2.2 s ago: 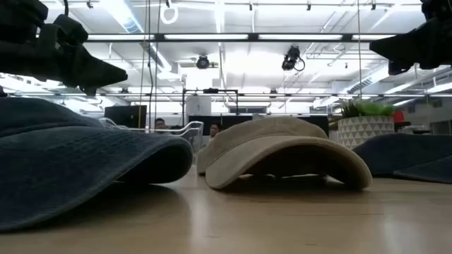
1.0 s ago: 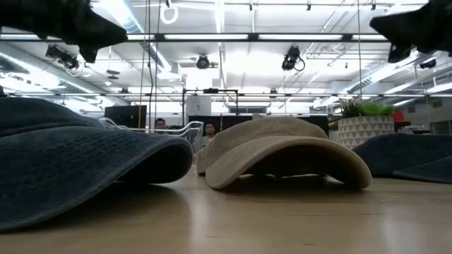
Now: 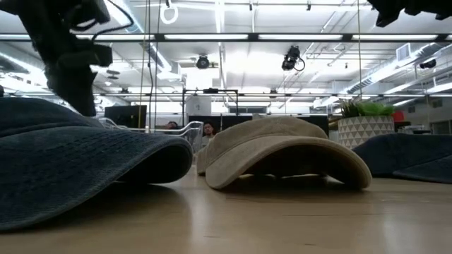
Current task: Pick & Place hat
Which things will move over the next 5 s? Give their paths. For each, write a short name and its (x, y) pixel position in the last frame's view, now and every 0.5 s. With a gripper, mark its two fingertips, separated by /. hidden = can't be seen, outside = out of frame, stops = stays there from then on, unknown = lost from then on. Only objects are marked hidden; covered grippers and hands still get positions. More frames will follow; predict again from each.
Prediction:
tan visor: hidden hidden hidden (148, 66) (164, 84) (151, 114) (145, 123) (143, 126) stops
blue denim visor: (76, 161) (76, 161) (77, 161) (82, 163) stops
robot's left gripper: (87, 118)/(93, 117) (79, 134)/(85, 138) (79, 145)/(80, 145) (122, 68)/(123, 68) (149, 84)/(150, 84) (125, 119)/(127, 118) (115, 127)/(123, 125) (161, 83)/(168, 81) (84, 87)/(81, 83) outside outside
robot's right gripper: outside outside outside/(348, 4) outside/(348, 7) outside/(348, 8) outside/(348, 9) (360, 6)/(348, 18) (360, 6)/(348, 18) (360, 11)/(348, 22) (361, 20)/(348, 30) (361, 21)/(349, 31)

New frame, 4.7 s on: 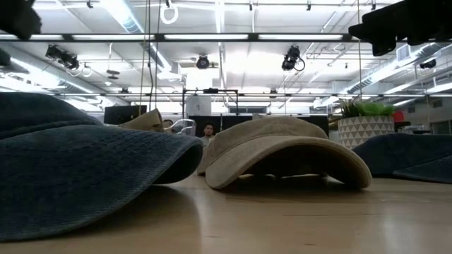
tan visor: hidden hidden hidden hidden (34, 61) (121, 57) (154, 78) (155, 106) (156, 120) (157, 123) (155, 126)
blue denim visor: (83, 164) (85, 164) (88, 164) (101, 168) (109, 170) stops
robot's left gripper: outside outside outside outside outside (99, 57)/(103, 57) (130, 75)/(133, 75) (133, 99)/(134, 99) (133, 118)/(139, 119) (130, 99)/(143, 102) (137, 111)/(138, 111)

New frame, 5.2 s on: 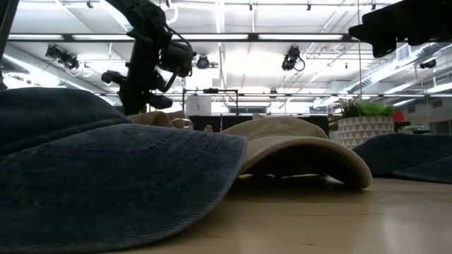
tan visor: (154, 127) (152, 129) (152, 129) (151, 130) (150, 129) (149, 124) (145, 125) (144, 131) stops
robot's left gripper: (128, 121)/(128, 122) (130, 127)/(131, 127) (141, 109)/(146, 112) (142, 113)/(151, 119) (147, 121)/(149, 122) (135, 106)/(135, 106) (138, 123)/(138, 123) (130, 137)/(133, 138) (151, 104)/(156, 106) (187, 59)/(188, 57) (193, 56)/(195, 51)
robot's right gripper: (361, 21)/(349, 32) (361, 20)/(348, 31) (361, 20)/(348, 31) (361, 26)/(349, 36) (361, 27)/(349, 37) (361, 25)/(349, 36) (361, 26)/(349, 35) (361, 26)/(349, 35) (360, 7)/(348, 20) (334, 22)/(327, 33) (302, 99)/(293, 104)

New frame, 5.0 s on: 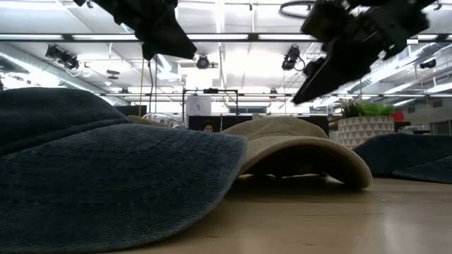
tan visor: (282, 152) (277, 155) (251, 142) (226, 124) (212, 111) (200, 103) (190, 102) (155, 82) (129, 80) (135, 108) (138, 117)
robot's left gripper: (193, 56)/(195, 51) (189, 49)/(189, 40) (202, 62)/(202, 54) (216, 78)/(216, 71) (218, 82)/(216, 72) (210, 90)/(209, 84) (200, 97)/(199, 97) (155, 50)/(155, 50) (135, 64)/(135, 64) (135, 107)/(133, 106) (138, 110)/(135, 109)
robot's right gripper: (302, 99)/(293, 104) (280, 157)/(274, 156) (249, 128)/(249, 128) (232, 107)/(232, 107) (222, 93)/(222, 93) (215, 81)/(215, 81) (225, 97)/(225, 97) (236, 107)/(235, 106) (236, 108)/(236, 107) stops

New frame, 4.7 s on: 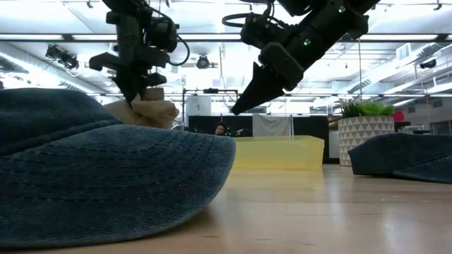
tan visor: (138, 116) (138, 117) (143, 116) (143, 117) (141, 120) (137, 123) stops
robot's left gripper: (138, 110)/(136, 109) (140, 110)/(135, 109) (155, 83)/(151, 78) (150, 98)/(150, 99) (142, 116)/(142, 116) (132, 111)/(132, 111) (118, 129)/(115, 130) (131, 101)/(125, 103) (170, 84)/(171, 84) (175, 82)/(176, 82) (178, 81)/(181, 80)
robot's right gripper: (234, 110)/(235, 110) (234, 111)/(235, 109) (234, 111)/(235, 109) (234, 111)/(235, 109) (234, 111)/(235, 109) (234, 111)/(235, 109) (234, 111)/(235, 109) (274, 95)/(272, 95) (415, 110)/(405, 113) (411, 140)/(397, 142) (405, 168)/(396, 168)

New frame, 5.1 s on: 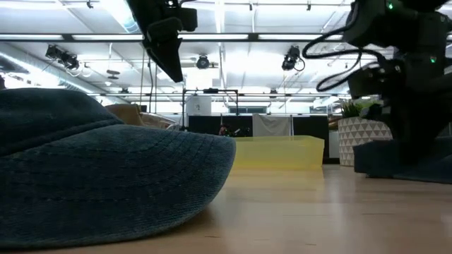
dark blue visor: (407, 161) (331, 77) (292, 92) (289, 121) (290, 141) (289, 145) (288, 145) (289, 148) (290, 154) stops
yellow plastic bin: (270, 153) (270, 153) (270, 153) (271, 153) (278, 153) (281, 153) stops
robot's left gripper: (178, 81)/(181, 80) (178, 81)/(181, 80) (179, 81)/(182, 80) (181, 80)/(185, 79) (181, 80)/(185, 79) (181, 80)/(185, 79) (185, 78)/(188, 77) (186, 77)/(190, 76) (187, 77)/(190, 76) (182, 68)/(180, 55) (112, 57)/(84, 29)
robot's right gripper: (403, 165)/(401, 165) (310, 65)/(309, 64) (272, 73)/(272, 73) (273, 103)/(273, 102) (285, 126)/(283, 122) (291, 133)/(287, 127) (267, 98)/(267, 94) (271, 131)/(271, 131) (263, 116)/(263, 116) (253, 68)/(252, 68) (261, 69)/(255, 70)

